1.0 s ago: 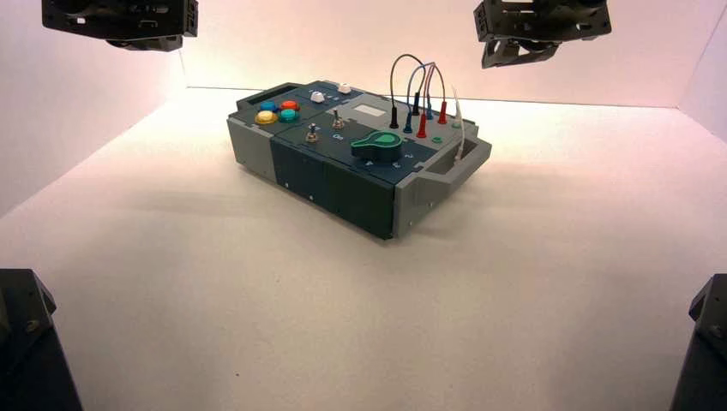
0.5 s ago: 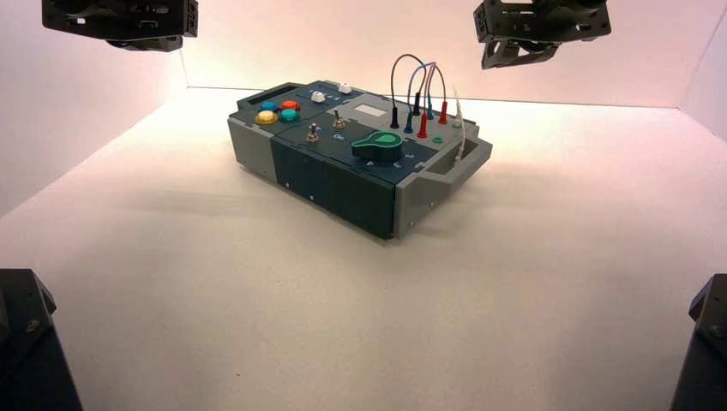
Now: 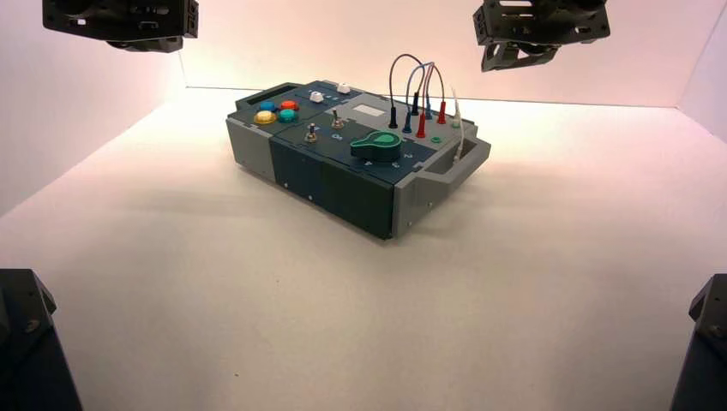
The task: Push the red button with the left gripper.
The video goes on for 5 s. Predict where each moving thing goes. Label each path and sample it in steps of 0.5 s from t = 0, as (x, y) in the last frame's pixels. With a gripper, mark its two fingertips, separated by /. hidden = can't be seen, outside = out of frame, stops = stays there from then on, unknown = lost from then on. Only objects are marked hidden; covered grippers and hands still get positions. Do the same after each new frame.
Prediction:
robot's left gripper: (170, 38)/(170, 38) (180, 27)/(181, 27) (209, 32)/(209, 32) (249, 62)/(249, 62) (275, 65)/(275, 65) (278, 65)/(278, 65) (289, 73)/(289, 73) (289, 85)/(290, 85) (290, 90)/(291, 90) stops

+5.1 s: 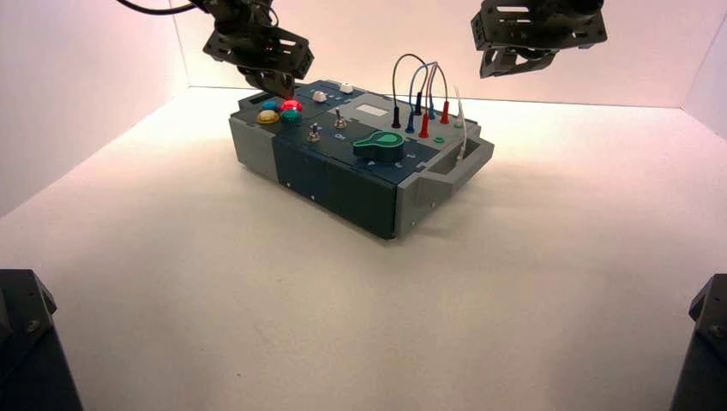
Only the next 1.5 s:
robot's left gripper: (292, 89)/(292, 89) (291, 78)/(291, 78) (290, 60)/(290, 61) (256, 49)/(256, 49)

